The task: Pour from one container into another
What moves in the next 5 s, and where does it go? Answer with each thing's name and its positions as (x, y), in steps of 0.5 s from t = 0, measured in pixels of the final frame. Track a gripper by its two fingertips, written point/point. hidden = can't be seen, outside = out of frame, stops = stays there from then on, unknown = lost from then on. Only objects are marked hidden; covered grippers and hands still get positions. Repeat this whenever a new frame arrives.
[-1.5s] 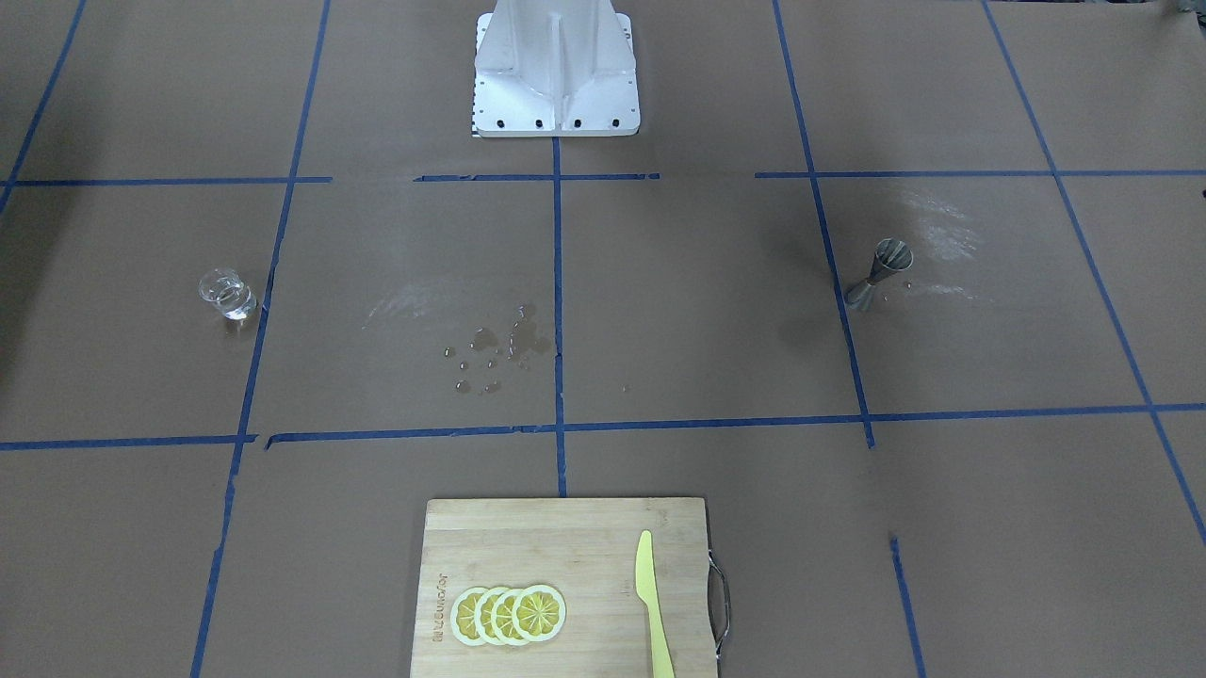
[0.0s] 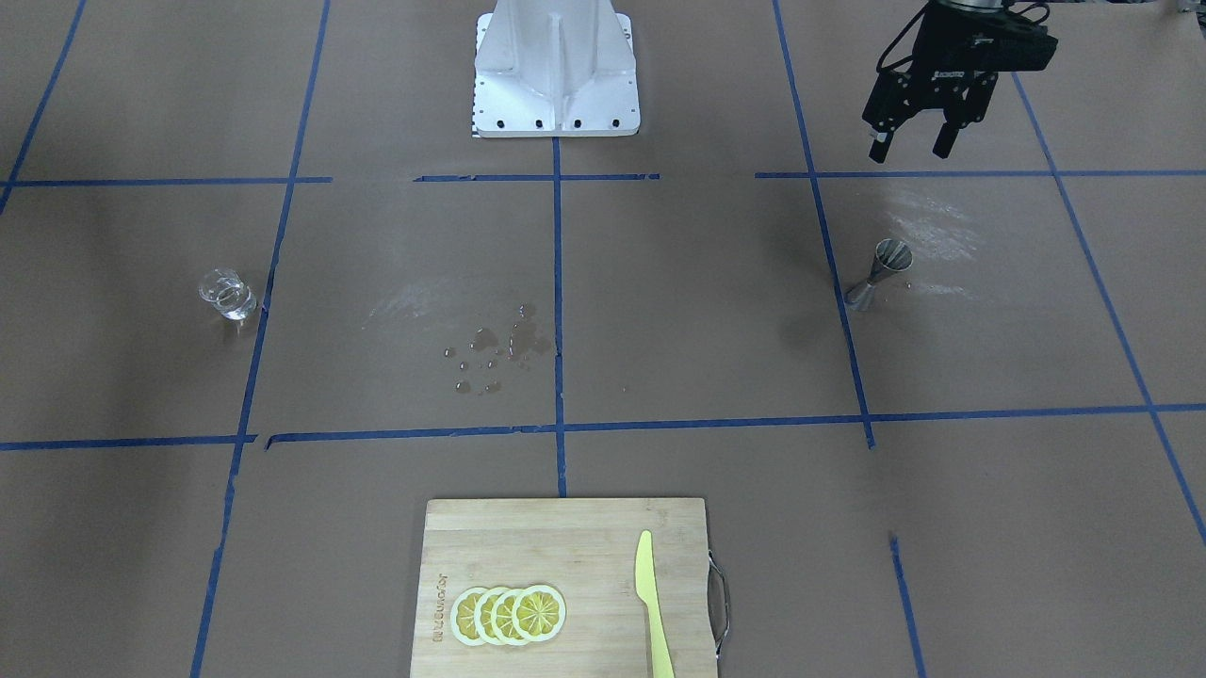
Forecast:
steel double-cone jigger: (880, 273) (880, 273) (880, 273) (880, 273) (880, 273) (880, 273) (881, 272) (881, 270) (874, 256) (853, 250) (833, 245)
robot's left gripper: (937, 158)/(878, 162) (908, 176)/(853, 190) (889, 226)/(837, 242) (895, 251)/(840, 269) (899, 265)/(846, 283) (907, 275)/(858, 292) (896, 290)/(865, 301) (887, 293)/(874, 298) (878, 283)/(863, 287) (862, 284)/(846, 287) (831, 278)/(815, 278)
robot's right gripper: outside (45, 205)/outside (66, 189)/outside (91, 183)/(16, 181) (120, 174)/(45, 169) (138, 172)/(61, 166) (139, 171)/(62, 165) (147, 171)/(70, 165) (188, 182)/(114, 177) (205, 190)/(131, 188) (235, 228)/(164, 229)

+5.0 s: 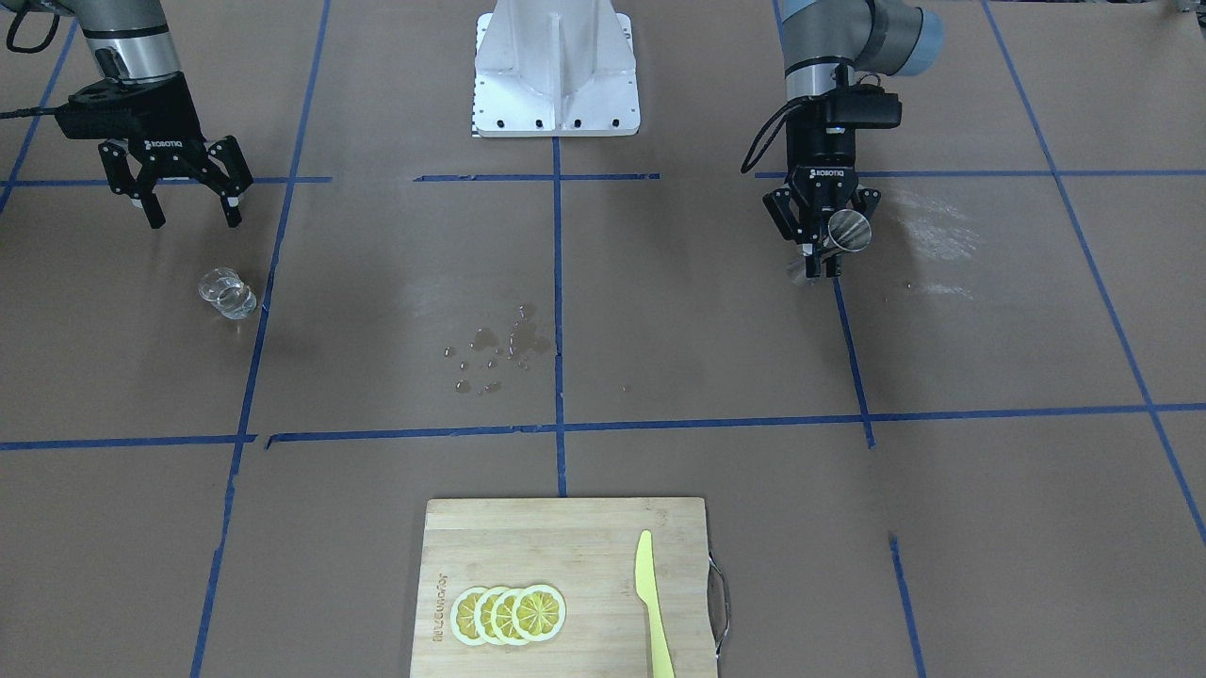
steel double-cone jigger: (833, 245) (831, 248) (829, 251) (829, 254) (831, 256) (834, 259) (834, 260) (834, 262) (833, 263) (829, 263) (789, 259)
robot's left gripper: (832, 278)/(815, 278) (825, 280)/(808, 280) (826, 284)/(810, 284) (826, 285)/(810, 285) (829, 289)/(813, 289) (830, 291)/(814, 291) (832, 294)/(816, 294) (832, 295)/(816, 295) (831, 295)/(815, 295) (827, 295)/(811, 295) (794, 297)/(777, 297)
robot's right gripper: (234, 226)/(163, 227) (250, 240)/(180, 241) (249, 252)/(179, 255) (258, 270)/(191, 277) (261, 278)/(193, 284) (264, 294)/(195, 300) (270, 301)/(201, 307) (266, 308)/(201, 313) (262, 312)/(210, 317) (250, 319)/(213, 323) (248, 321)/(208, 329)

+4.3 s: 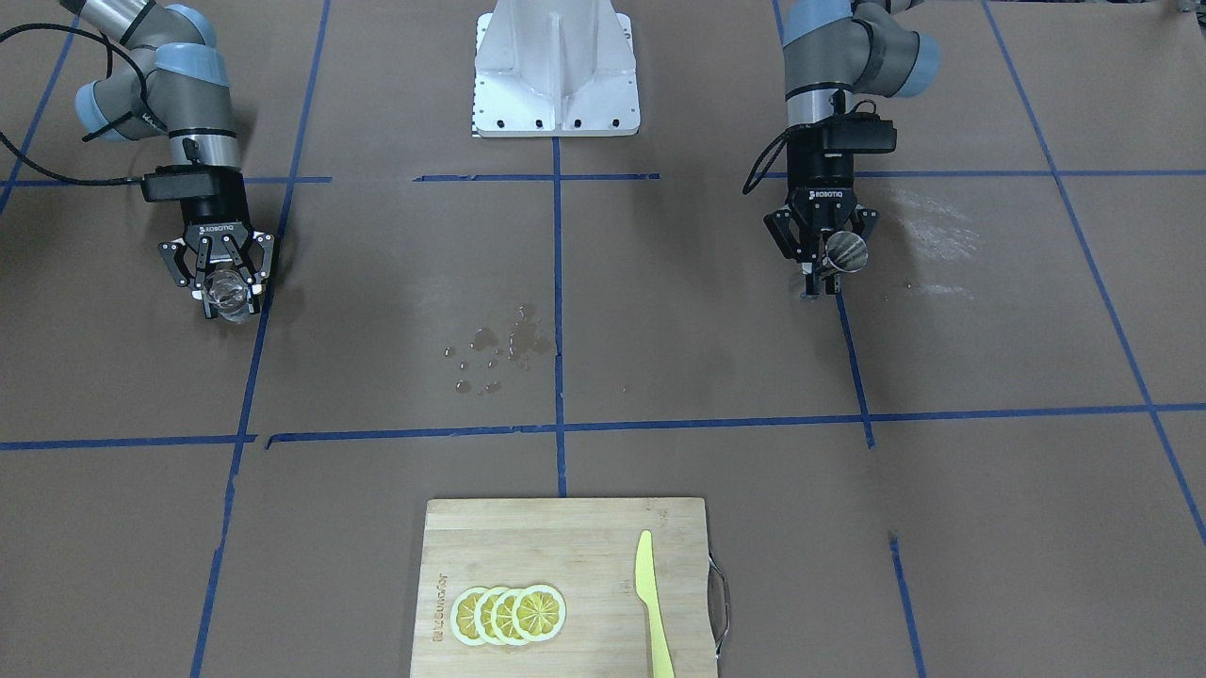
small clear glass cup: (228, 296) (219, 301) (256, 307) (327, 301) (394, 284) (413, 268) (423, 261) (429, 255) (434, 248) stops
steel double-cone jigger: (833, 264) (824, 262) (728, 254) (638, 244) (578, 235) (541, 235) (515, 242) (503, 245) (496, 246) stops
robot's left gripper: (830, 295)/(814, 295) (822, 294)/(806, 294) (730, 297)/(714, 295) (634, 277)/(617, 273) (570, 261)/(555, 254) (541, 259)/(527, 251) (516, 274)/(502, 266) (505, 279)/(491, 271) (499, 281)/(485, 272) (492, 278)/(479, 269) (490, 276)/(477, 267)
robot's right gripper: (253, 317)/(216, 321) (244, 324)/(205, 329) (274, 323)/(232, 333) (358, 329)/(316, 343) (437, 294)/(397, 312) (448, 281)/(409, 300) (453, 278)/(415, 297) (460, 272)/(424, 292) (462, 267)/(428, 286) stops

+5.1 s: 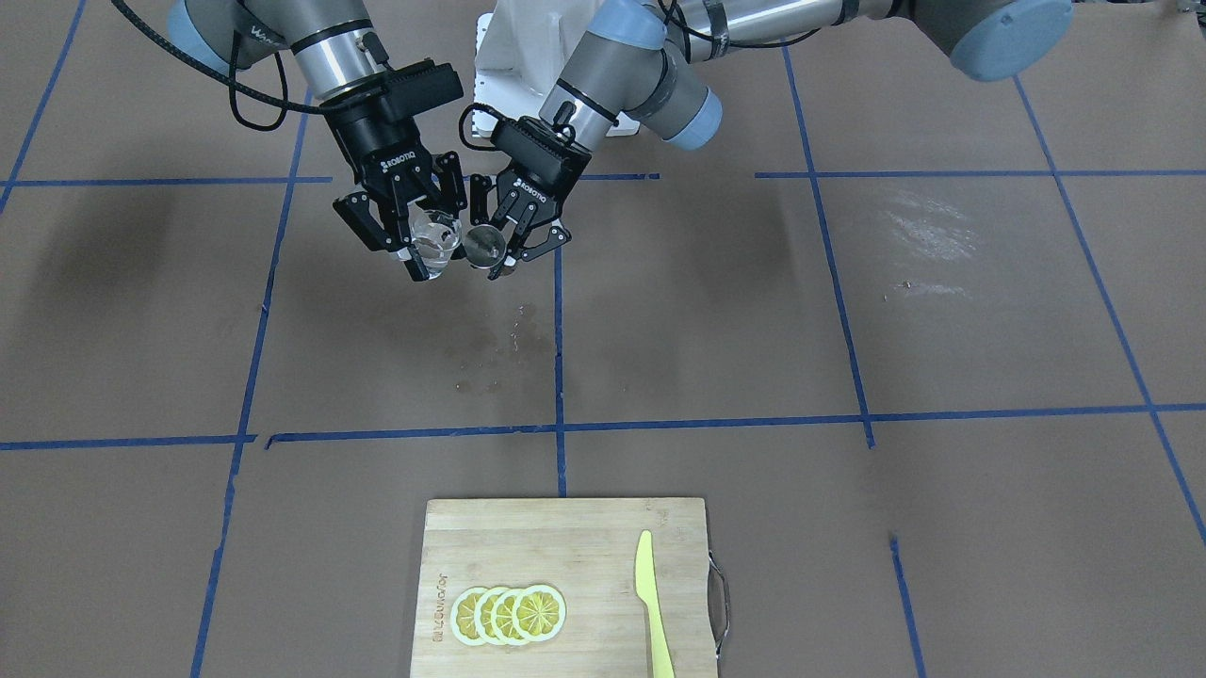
robot's right gripper: (457, 262)/(424, 281) (455, 265)/(422, 283) (459, 267)/(427, 284) (461, 266)/(432, 281) (461, 264)/(437, 276) (459, 264)/(436, 275) (462, 257)/(441, 264) (464, 254)/(444, 260) stops

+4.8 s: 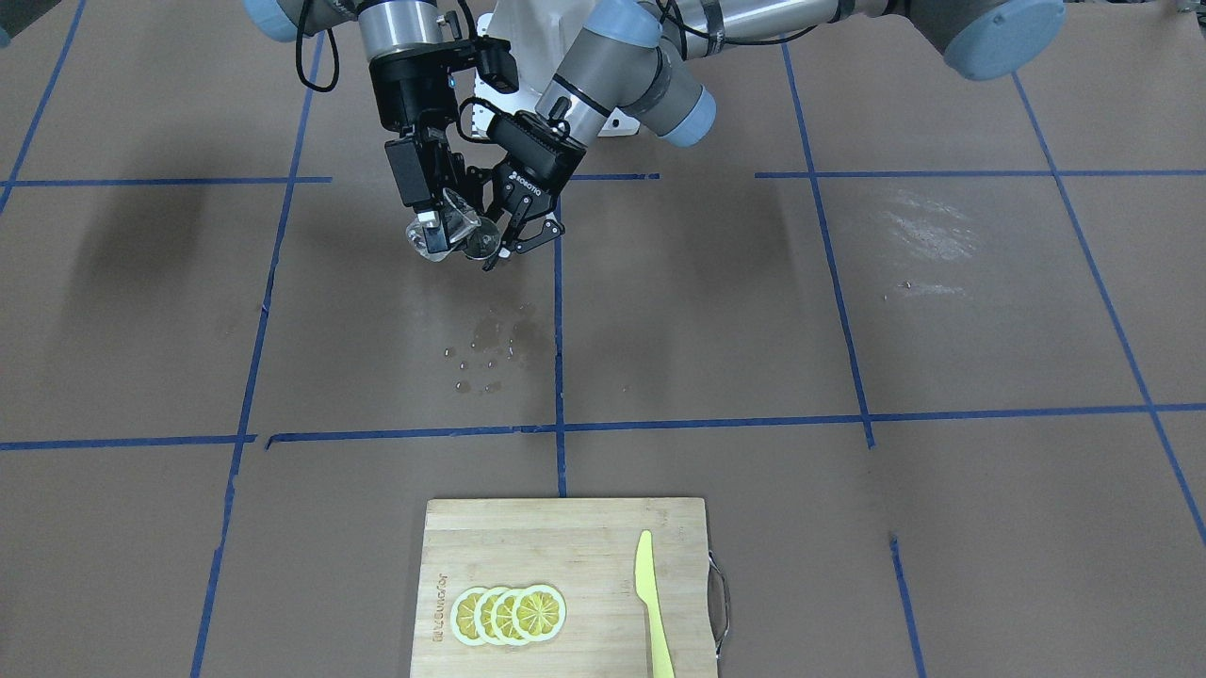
small clear glass cup: (443, 226) (447, 219) (451, 212) (447, 206) (440, 200) (401, 208) (344, 221) (298, 232) (258, 249) (218, 265) (190, 279)
steel double-cone jigger: (482, 239) (482, 239) (482, 239) (482, 239) (481, 238) (480, 235) (483, 231) (529, 233) (642, 249) (756, 264) (852, 278)
robot's left gripper: (485, 267)/(472, 258) (485, 267)/(472, 258) (485, 267)/(472, 257) (484, 266)/(471, 257) (484, 266)/(470, 256) (482, 265)/(469, 255) (481, 262)/(468, 252) (507, 260)/(493, 250) (613, 293)/(597, 286) (756, 309)/(739, 306) (858, 309)/(842, 309)
robot's right gripper: (457, 253)/(441, 254) (460, 248)/(445, 248) (468, 238)/(451, 239) (467, 238)/(445, 239) (464, 229)/(432, 232) (423, 237)/(381, 242) (385, 245)/(336, 254) (328, 259)/(280, 269) (298, 275)/(252, 284) (231, 297)/(185, 301) (213, 309)/(167, 311)

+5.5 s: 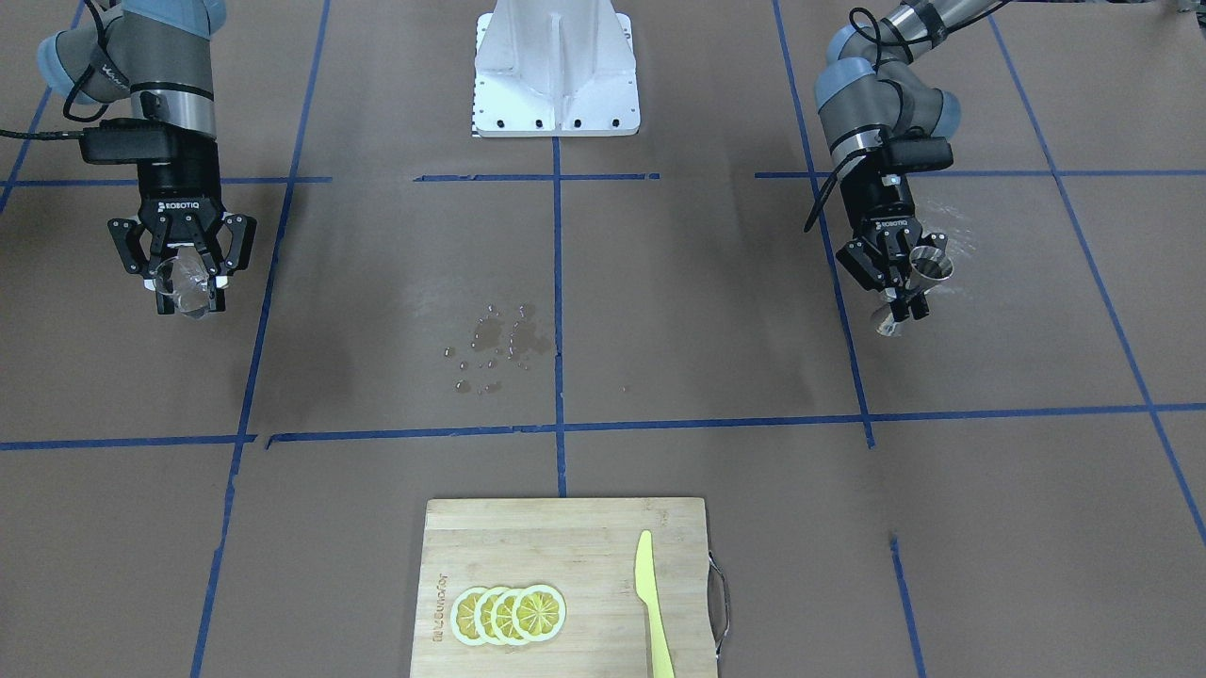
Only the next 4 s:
small clear glass cup: (188, 284) (188, 289) (184, 298) (178, 300) stops
robot's left gripper: (919, 317)/(904, 319) (921, 326)/(905, 328) (910, 331)/(895, 333) (905, 331)/(890, 332) (902, 331)/(887, 332) (902, 330)/(885, 332) (906, 329)/(878, 332) (915, 322)/(863, 327) (922, 300)/(857, 302)
robot's right gripper: (213, 314)/(168, 316) (214, 316)/(169, 318) (207, 329)/(162, 330) (193, 333)/(148, 333) stops

